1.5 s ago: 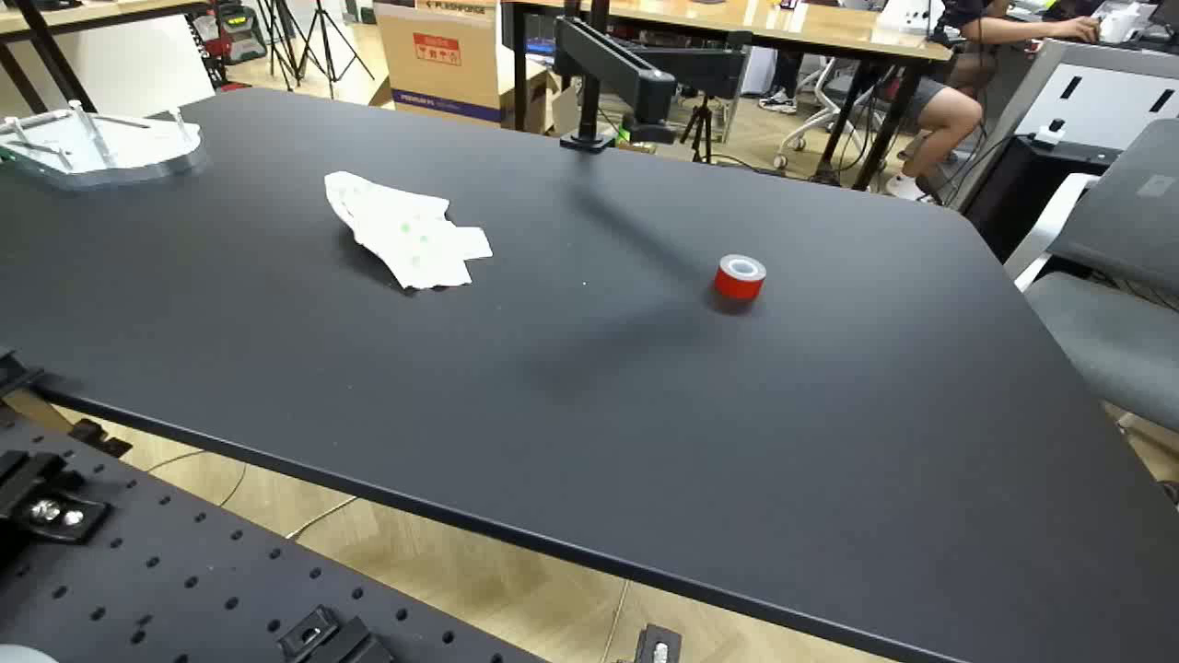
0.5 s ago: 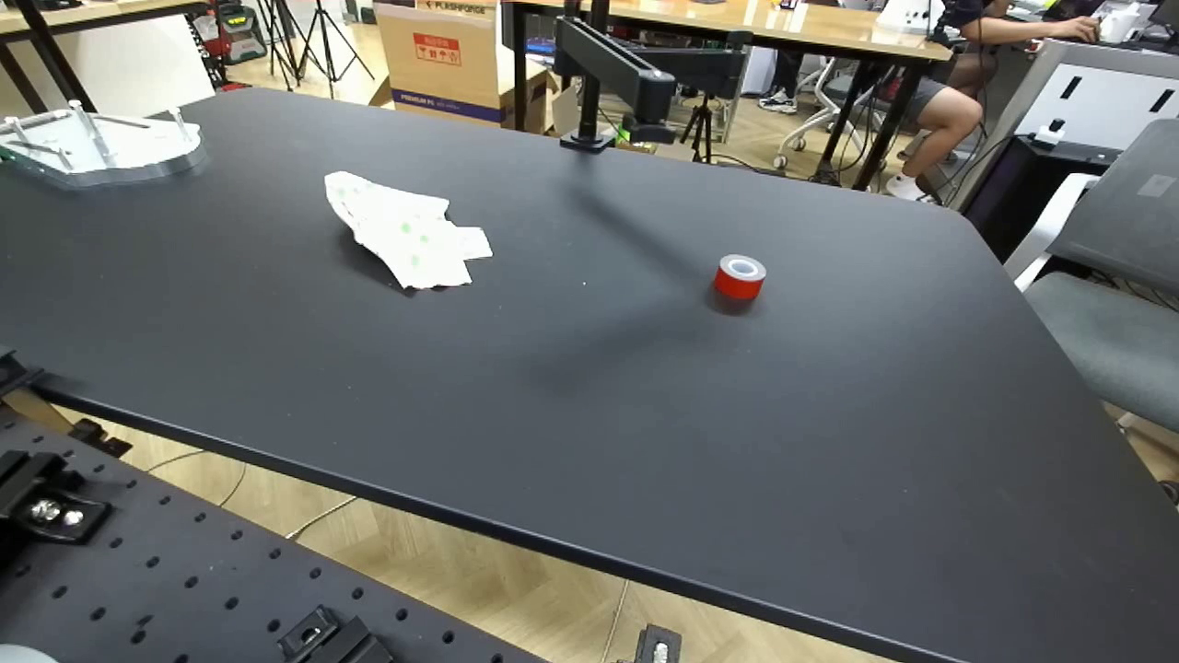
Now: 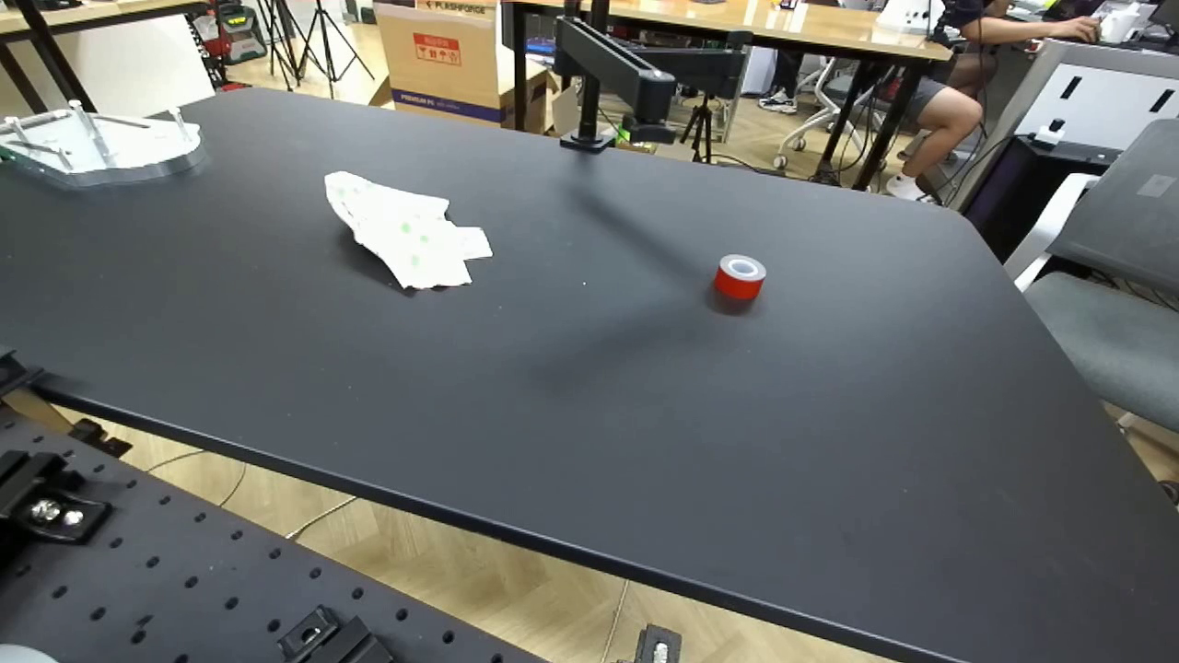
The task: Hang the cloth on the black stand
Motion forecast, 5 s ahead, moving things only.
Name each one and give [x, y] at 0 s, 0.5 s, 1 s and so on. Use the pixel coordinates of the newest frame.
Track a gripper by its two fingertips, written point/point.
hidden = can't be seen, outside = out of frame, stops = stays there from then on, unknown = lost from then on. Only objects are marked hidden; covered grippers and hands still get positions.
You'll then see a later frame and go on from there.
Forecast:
white patterned cloth: [407, 230] [407, 230] [407, 230] [407, 230] [407, 230] [407, 230] [408, 231] [410, 228] [389, 201] [371, 167] [401, 53]
gripper: outside [257, 19]/outside [415, 74]/[331, 73] [427, 142]/[346, 154] [407, 198]/[327, 211] [420, 191]/[341, 206] [423, 216]/[348, 229] [408, 231]/[372, 238] [387, 216]/[385, 216] [351, 127]/[349, 127] outside

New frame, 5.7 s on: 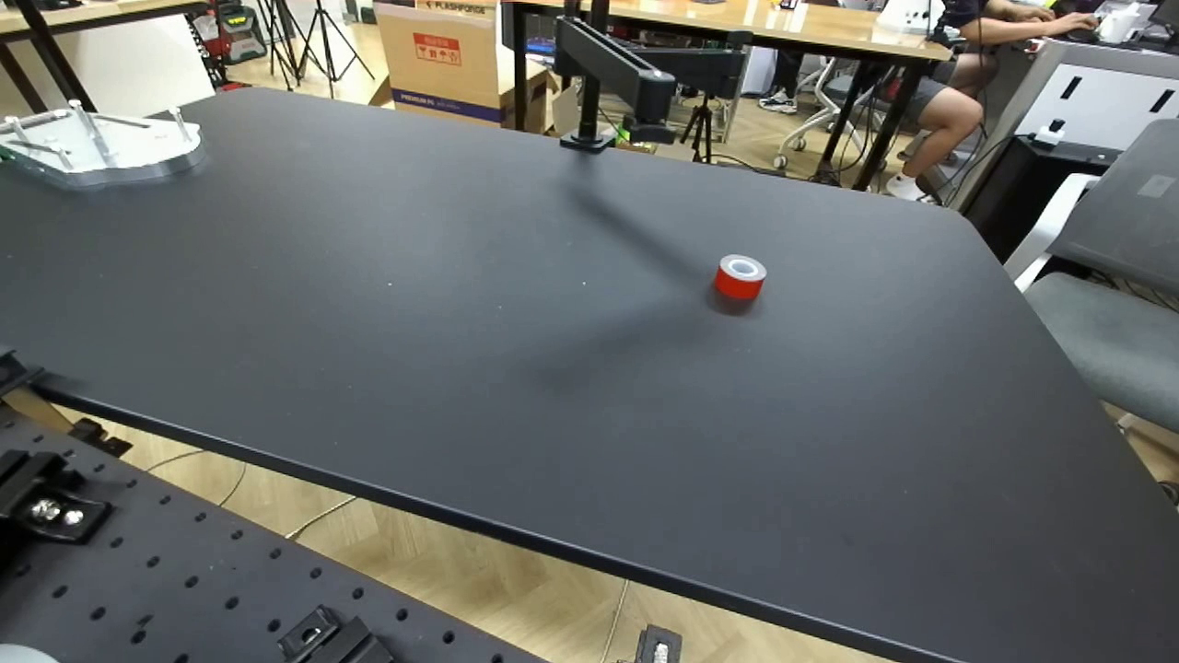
white patterned cloth: hidden [604, 22] [612, 28] [619, 56] [615, 90] [615, 87] [650, 167] [649, 281] stops
gripper: outside outside outside [640, 3]/[639, 2] [636, 46]/[634, 45] [640, 57]/[609, 42] outside outside [539, 1]/outside outside outside

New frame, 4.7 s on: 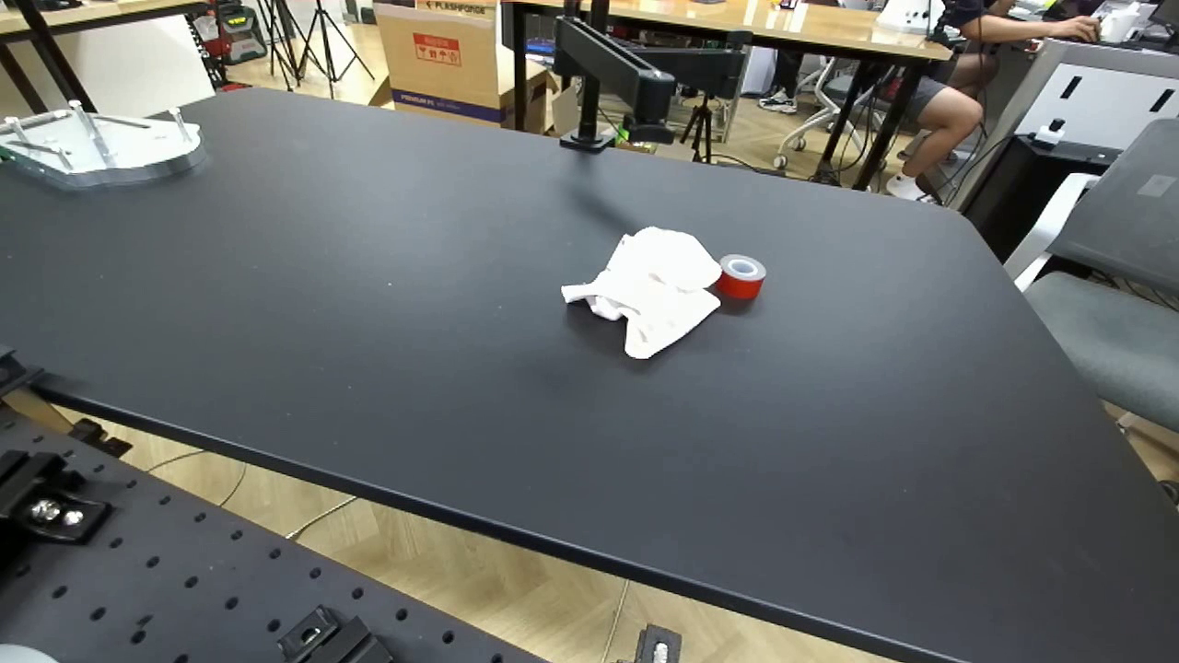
gripper: outside outside outside outside outside [859, 127]/[768, 87] [775, 186]/[715, 132] [763, 241]/[714, 184] [760, 256]/[712, 199] [723, 291]/[686, 233] [698, 292]/[676, 244]

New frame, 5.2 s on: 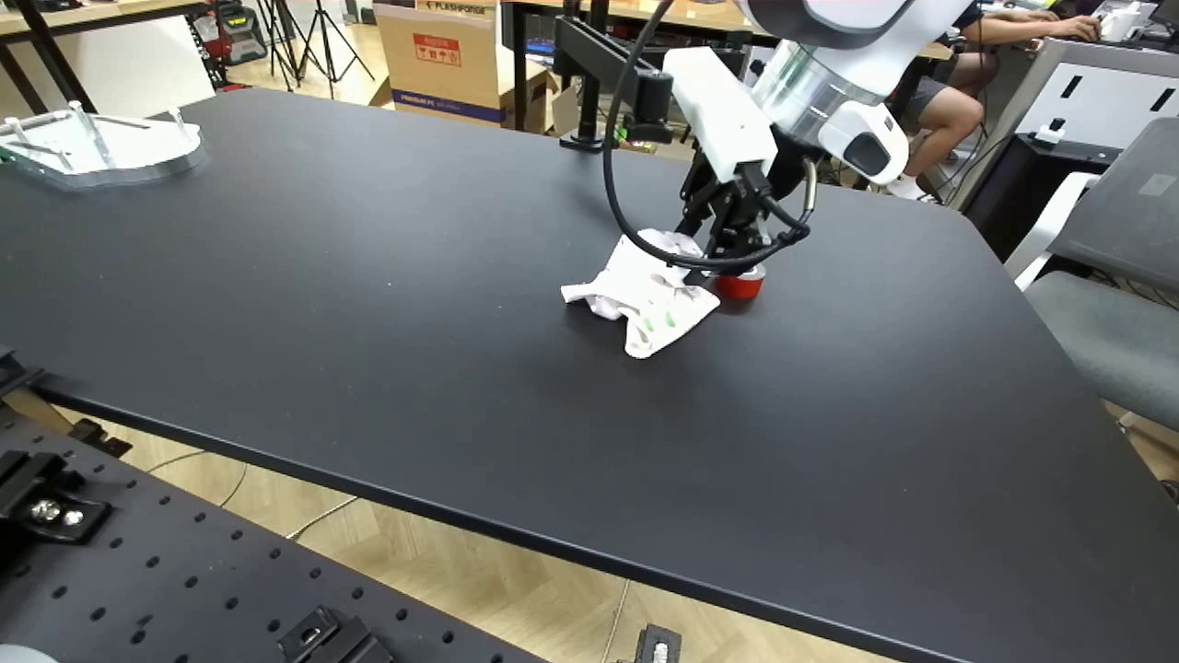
white patterned cloth: [648, 289] [650, 262] [652, 234] [650, 168] [655, 113] [694, 129] [637, 123] [621, 109] [602, 85] [590, 80] [592, 102]
gripper: [692, 288]/[677, 251] [693, 262]/[690, 257] [695, 166]/[694, 164] [675, 13]/[673, 10] outside outside outside outside outside [508, 0]/outside [541, 117]/[538, 116]

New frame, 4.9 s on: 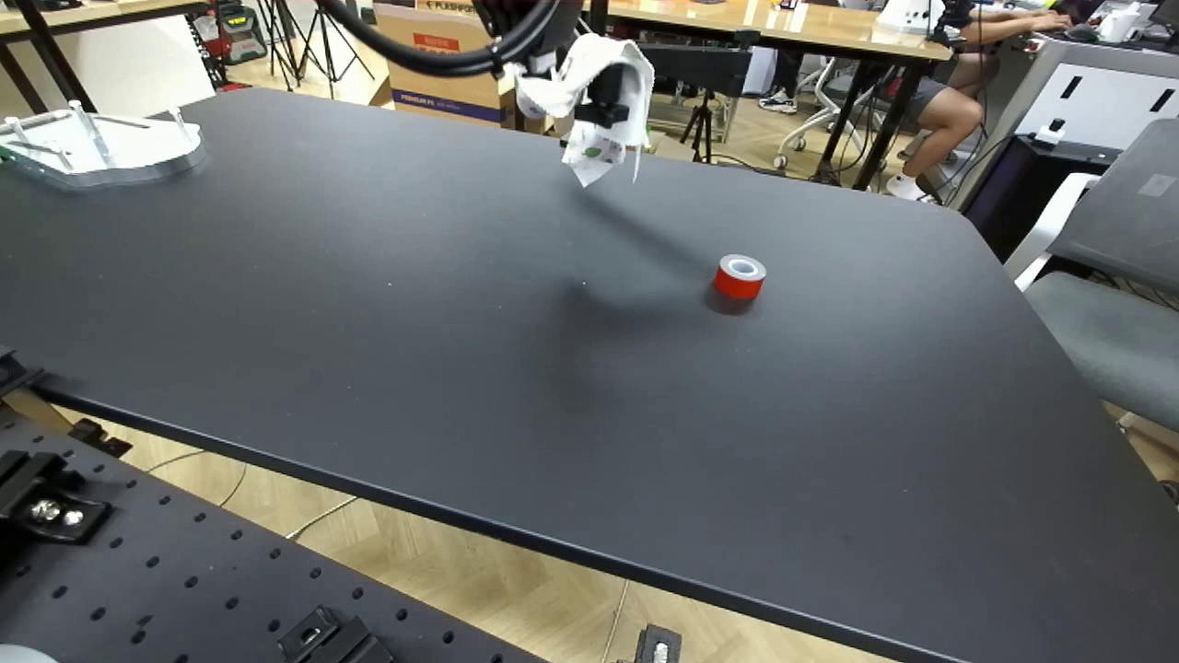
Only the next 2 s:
white patterned cloth: [591, 99] [599, 116] [604, 138] stops
gripper: [538, 102]/[536, 101] [548, 192]/[546, 191] [548, 202]/[532, 197] [542, 194]/[492, 185] [495, 194]/[428, 189]

